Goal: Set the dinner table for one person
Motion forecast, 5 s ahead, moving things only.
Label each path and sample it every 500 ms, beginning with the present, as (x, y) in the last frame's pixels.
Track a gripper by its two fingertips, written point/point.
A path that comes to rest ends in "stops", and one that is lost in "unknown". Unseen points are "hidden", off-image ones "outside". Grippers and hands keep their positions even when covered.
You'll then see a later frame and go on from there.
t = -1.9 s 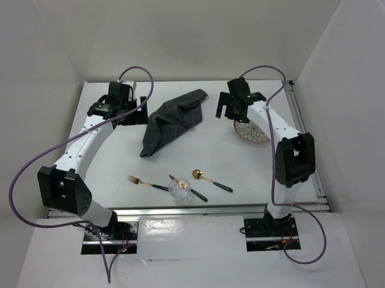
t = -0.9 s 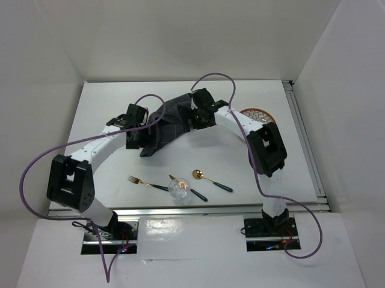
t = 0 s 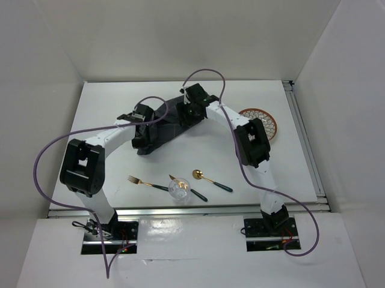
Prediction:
dark checked cloth placemat: (171, 121) (169, 117) (172, 110) (167, 111) (174, 131) (179, 132) (179, 134) (180, 136) stops
robot's left gripper: (143, 148)/(143, 148) (138, 133)/(138, 133) (122, 103)/(122, 103) (96, 85)/(96, 85) (121, 86)/(121, 86) (130, 110)/(142, 106) (137, 137)/(139, 136) (139, 145)/(140, 145) (132, 148)/(142, 144) (125, 126)/(141, 119) (127, 131)/(144, 126)
robot's right gripper: (181, 125)/(191, 122) (189, 114)/(189, 114) (206, 81)/(206, 81) (235, 84)/(235, 84) (228, 94)/(228, 94) (219, 110)/(231, 114) (209, 138)/(210, 138) (213, 144)/(214, 145) (219, 141)/(222, 141) (262, 129)/(276, 143) (260, 135)/(268, 148)

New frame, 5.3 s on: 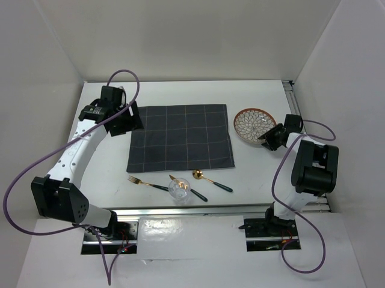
patterned plate with brown rim: (255, 125) (252, 123) (235, 120) (191, 116) (181, 131) stops
clear drinking glass: (179, 188) (179, 188) (179, 188) (179, 188) (179, 188) (179, 188) (180, 189) (182, 189) (193, 155) (207, 114) (212, 111)
robot's left gripper: (125, 132)/(142, 127) (125, 132)/(142, 127) (126, 132)/(142, 127) (119, 128)/(136, 122) (117, 131)/(134, 124) (118, 131)/(135, 124) (118, 132)/(135, 125) (119, 132)/(136, 125) (120, 132)/(137, 126) (126, 136)/(143, 132) (133, 160)/(152, 154)
robot's right gripper: (259, 137)/(263, 143) (262, 137)/(263, 138) (265, 124)/(266, 125) (211, 118)/(212, 119) (199, 133)/(200, 134) (193, 130)/(206, 139) (184, 143)/(202, 141) (185, 186)/(196, 180) (192, 172)/(192, 172) (219, 108)/(220, 108) (221, 111)/(222, 112)

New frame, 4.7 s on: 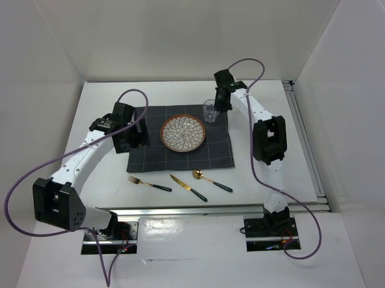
gold fork with green handle: (150, 184) (150, 184) (150, 184) (152, 182) (148, 180) (149, 151) (150, 137) (151, 134) stops
gold knife with green handle: (189, 188) (189, 188) (189, 188) (189, 188) (189, 188) (189, 188) (189, 188) (189, 188) (189, 188) (189, 187) (191, 176)
robot's left gripper: (130, 150)/(149, 145) (135, 168)/(154, 161) (145, 185)/(160, 178) (156, 190)/(165, 184) (153, 191)/(154, 190) (147, 163)/(149, 163) (145, 145)/(147, 145) (144, 143)/(155, 144) (138, 135)/(154, 136) (130, 131)/(147, 129) (129, 129)/(146, 127)
robot's right gripper: (219, 111)/(220, 111) (218, 110)/(226, 112) (217, 105)/(234, 109) (228, 98)/(247, 103) (229, 113)/(248, 117) (221, 138)/(240, 140) (209, 161)/(228, 159) (209, 178)/(225, 172) (196, 194)/(208, 185) (194, 197)/(198, 193) (197, 185)/(199, 183)

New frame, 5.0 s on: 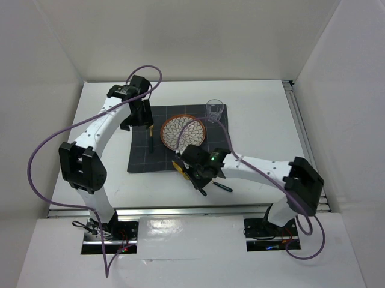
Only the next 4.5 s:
gold knife with green handle: (189, 178) (215, 144) (214, 141) stops
gold spoon with green handle: (212, 181) (212, 181) (212, 181) (212, 181) (212, 182) (205, 190) (215, 155) (220, 143) stops
robot's right gripper: (196, 187)/(198, 185) (217, 153)/(220, 152) (214, 147)/(219, 147) (209, 160)/(221, 158) (209, 188)/(223, 186) (208, 200)/(211, 199) (211, 168)/(214, 168) (221, 147)/(225, 147) (216, 146)/(229, 146) (248, 118)/(268, 126)

